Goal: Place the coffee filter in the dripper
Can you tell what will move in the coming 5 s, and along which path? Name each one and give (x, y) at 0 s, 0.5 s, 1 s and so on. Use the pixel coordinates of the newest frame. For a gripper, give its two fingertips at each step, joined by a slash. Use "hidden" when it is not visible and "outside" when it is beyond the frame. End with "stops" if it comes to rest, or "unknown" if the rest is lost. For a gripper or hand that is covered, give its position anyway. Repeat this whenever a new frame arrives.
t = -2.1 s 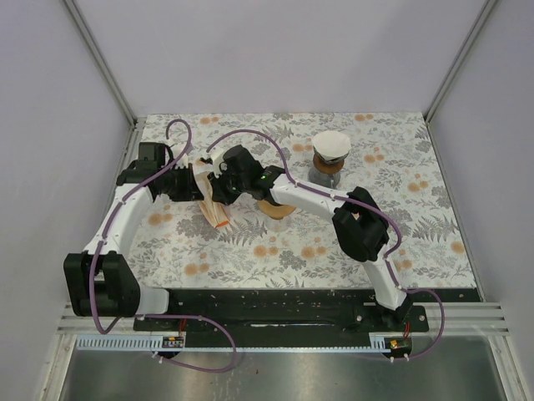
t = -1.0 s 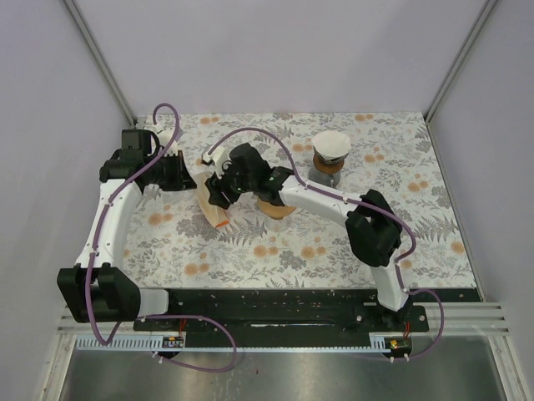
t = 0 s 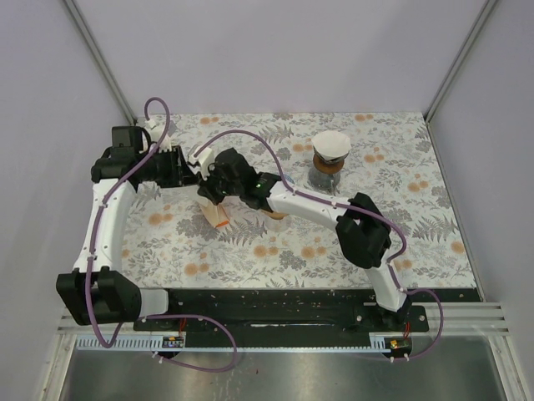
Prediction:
white paper coffee filter: (209, 190) (206, 171) (228, 187) (229, 201) (229, 204) (229, 203) (229, 198) (234, 185) (263, 137) (256, 124) (245, 128)
robot's left gripper: (193, 181)/(200, 181) (178, 160)/(201, 164) (192, 165)/(211, 177) (221, 195)/(226, 203) (226, 203)/(226, 203) (227, 204)/(227, 204) (225, 197)/(225, 197) (215, 180)/(225, 192) (209, 162)/(221, 169) (222, 141)/(240, 149) (233, 135)/(251, 133)
robot's right gripper: (199, 192)/(199, 192) (212, 174)/(212, 174) (238, 192)/(238, 192) (238, 208)/(238, 208) (249, 211)/(251, 199) (249, 207)/(251, 185) (242, 209)/(243, 194) (240, 193)/(240, 193) (278, 142)/(278, 142) (268, 129)/(268, 129) (254, 132)/(254, 132)

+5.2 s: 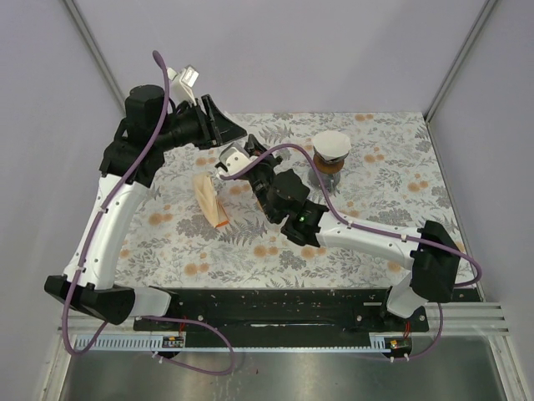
white paper coffee filter: (241, 129) (236, 127) (234, 146) (235, 180) (237, 199) (241, 204) (245, 203) stops
robot's left gripper: (237, 132)/(246, 131) (238, 133)/(238, 133) (227, 152)/(227, 152) (225, 194)/(225, 194) (226, 202)/(226, 202) (220, 179)/(229, 210) (221, 201)/(222, 207) (227, 202)/(228, 213) (227, 196)/(228, 202) (229, 205)/(229, 205) (231, 209)/(231, 210)
robot's right gripper: (250, 134)/(250, 134) (238, 150)/(258, 130) (253, 171)/(270, 138) (246, 201)/(251, 168) (239, 209)/(237, 194) (241, 206)/(241, 206) (250, 202)/(250, 202) stops

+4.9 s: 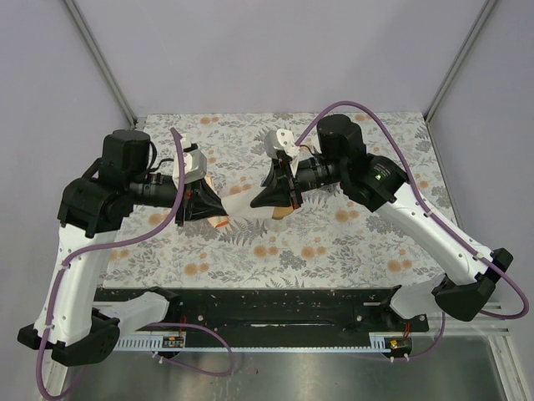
white paper coffee filter: (248, 204) (247, 203) (247, 200) (247, 197) (246, 195) (244, 199) (244, 197) (245, 194) (240, 182) (225, 160) (214, 157)
robot's left gripper: (231, 209)/(231, 211) (231, 208)/(231, 213) (230, 211)/(230, 211) (228, 197)/(228, 197) (225, 185)/(225, 185) (230, 193)/(231, 195) (231, 196)/(232, 201) (231, 183)/(233, 187) (237, 187)/(237, 187) (210, 165)/(210, 165) (203, 161)/(203, 161)
robot's right gripper: (250, 203)/(250, 203) (250, 201)/(250, 201) (249, 199)/(249, 199) (247, 196)/(247, 196) (245, 195)/(245, 195) (246, 198)/(246, 198) (245, 196)/(245, 196) (244, 194)/(244, 194) (243, 195)/(243, 187) (246, 162)/(262, 143) (208, 176)/(214, 164)

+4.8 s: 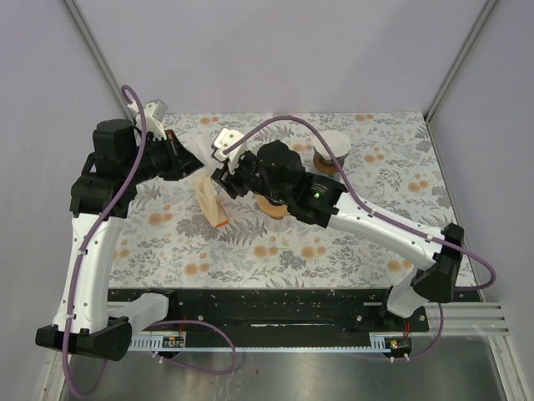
white paper coffee filter: (214, 156) (214, 158) (212, 159) (210, 159) (209, 161) (218, 147) (235, 123) (236, 120) (234, 129) (236, 134) (237, 134)
robot's left gripper: (203, 161)/(203, 161) (203, 161)/(203, 161) (203, 161)/(203, 161) (196, 159)/(196, 159) (202, 164)/(202, 164) (202, 163)/(207, 164) (210, 137)/(229, 146) (219, 113)/(240, 119) (226, 107)/(242, 110) (225, 119)/(240, 125) (216, 116)/(233, 123)
robot's right gripper: (212, 176)/(222, 161) (207, 167)/(210, 162) (206, 163)/(209, 158) (214, 146)/(214, 146) (209, 147)/(217, 139) (213, 140)/(213, 140) (243, 111)/(243, 111) (240, 114)/(240, 114) (236, 119)/(236, 119) stops

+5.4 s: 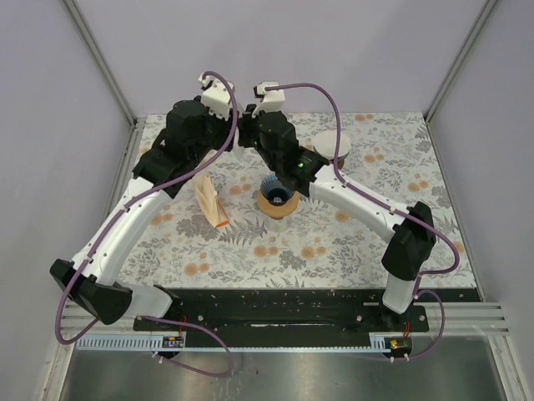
white paper coffee filter: (238, 134) (237, 135) (236, 137) (240, 147) (250, 162) (260, 168) (270, 171) (272, 175) (273, 179) stops
robot's left gripper: (218, 121)/(235, 127) (224, 128)/(224, 128) (225, 128)/(225, 128) (219, 126)/(219, 126) (232, 140)/(247, 150) (256, 160)/(257, 161) (264, 175)/(264, 175) (264, 181)/(264, 181) (266, 183)/(266, 183) (266, 183)/(269, 185) (262, 180)/(270, 184)
robot's right gripper: (238, 120)/(238, 120) (243, 120)/(243, 120) (235, 126)/(239, 125) (241, 128)/(241, 128) (254, 146)/(254, 146) (277, 173)/(277, 173) (281, 183)/(285, 181) (281, 179)/(292, 174) (282, 180)/(295, 175) (285, 187)/(299, 180) (281, 182)/(292, 176)

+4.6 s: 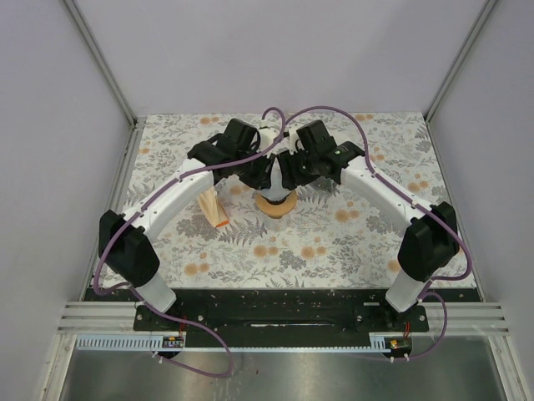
white paper coffee filter: (276, 181) (275, 180) (272, 179) (268, 176) (266, 178) (266, 181) (266, 182) (266, 182) (264, 179) stops
blue dripper with wooden collar: (276, 196) (272, 195) (271, 195) (271, 195) (269, 195) (268, 195) stops
robot's left gripper: (266, 183)/(270, 185) (262, 180)/(270, 185) (258, 177)/(268, 183) (245, 170)/(257, 176) (252, 178)/(256, 181) (256, 179)/(257, 179) (257, 179)/(257, 180) (256, 178)/(256, 179) (252, 180)/(258, 183) (247, 176)/(258, 183) (244, 175)/(253, 180)
robot's right gripper: (284, 185)/(297, 179) (280, 183)/(292, 177) (279, 184)/(290, 178) (276, 183)/(288, 177) (273, 184)/(285, 177) (271, 184)/(282, 176) (265, 184)/(276, 175) (263, 182)/(265, 179) (262, 185)/(271, 176) (262, 179)/(274, 165) (260, 178)/(274, 164)

